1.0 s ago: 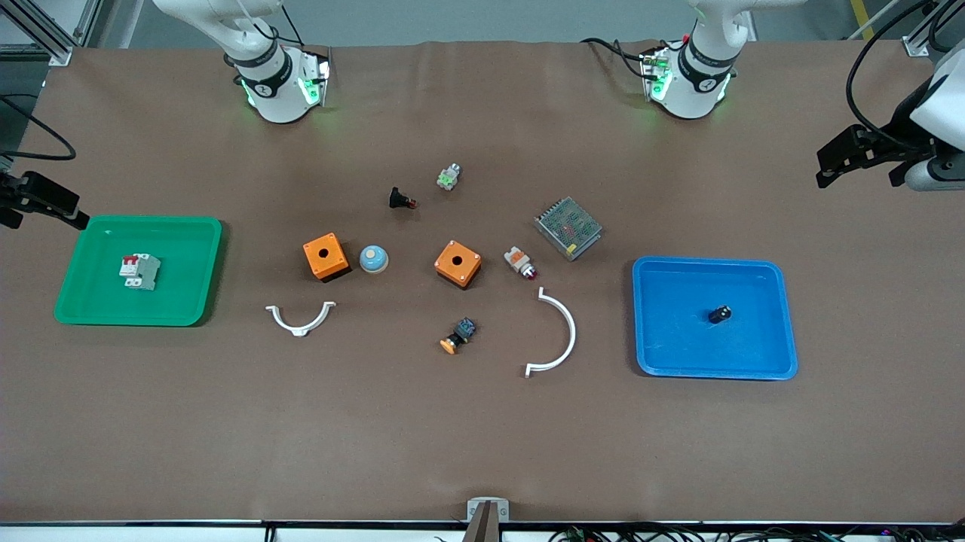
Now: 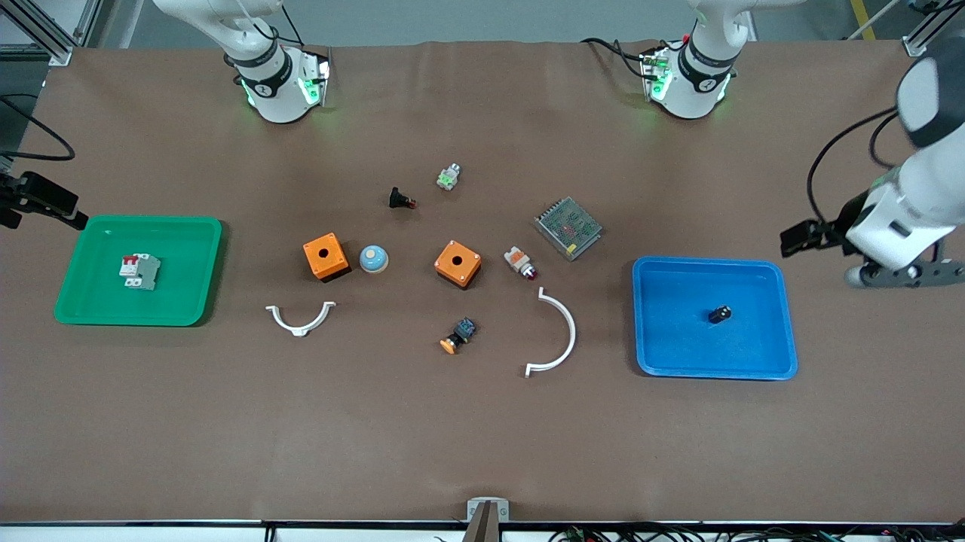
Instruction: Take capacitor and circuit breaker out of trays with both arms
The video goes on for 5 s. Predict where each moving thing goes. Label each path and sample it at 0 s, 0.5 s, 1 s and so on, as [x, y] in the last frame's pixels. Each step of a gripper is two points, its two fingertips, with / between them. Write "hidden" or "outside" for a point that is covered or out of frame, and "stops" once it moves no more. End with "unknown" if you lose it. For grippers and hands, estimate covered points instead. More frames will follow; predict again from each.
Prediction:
small black capacitor: [719, 315] [719, 315] [719, 315] [719, 315] [719, 315] [702, 319] [666, 315] hidden hidden hidden [538, 324]
white circuit breaker with red switches: [139, 271] [139, 271] [139, 271] [139, 271] [139, 271] [139, 271] [137, 270] [133, 266] [167, 277] [281, 281] [359, 290]
robot's left gripper: [784, 254]/[840, 252] [741, 299]/[784, 296] [719, 312]/[750, 311] [711, 317]/[736, 315] [710, 316]/[725, 315] [698, 326]/[713, 326] [629, 318]/[645, 319] [562, 313]/[577, 313] [530, 322]/[545, 321] [524, 335]/[554, 331] [604, 352]/[653, 339]
robot's right gripper: [21, 223]/[82, 224] [6, 223]/[72, 226] outside/[52, 250] [52, 267]/[99, 267] [82, 275]/[124, 274] [108, 273]/[146, 272] [123, 271]/[144, 270] [125, 265]/[142, 264] [133, 277]/[152, 276] [275, 277]/[293, 279] [363, 285]/[380, 288]

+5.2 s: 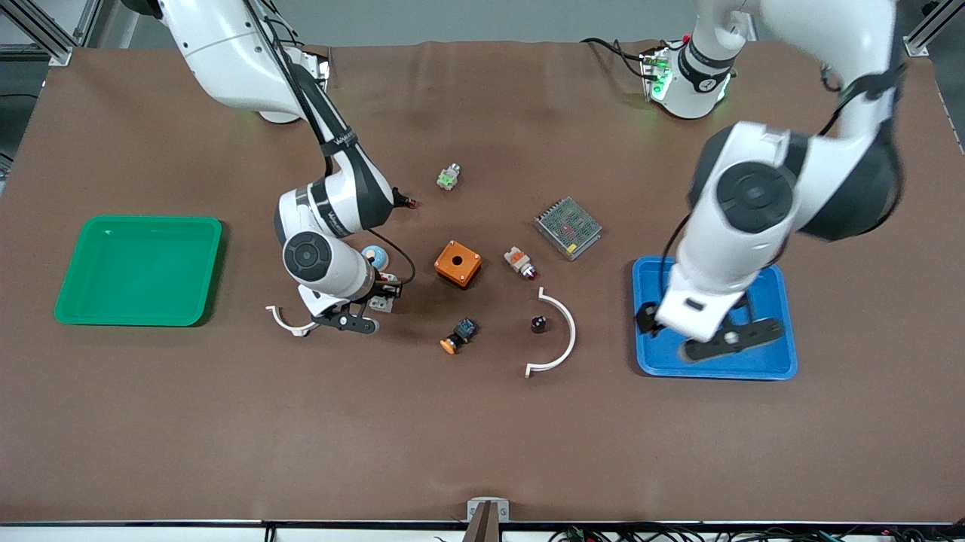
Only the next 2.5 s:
robot's left gripper: [652, 333]/[705, 318] [774, 267]/[839, 258] [831, 207]/[897, 203] [824, 183]/[890, 180] [807, 181]/[873, 180] [807, 181]/[872, 180]
robot's right gripper: [373, 290]/[389, 293] [373, 291]/[397, 296] [321, 239]/[366, 246] [240, 183]/[287, 190] [125, 195]/[174, 202] [45, 195]/[100, 202]

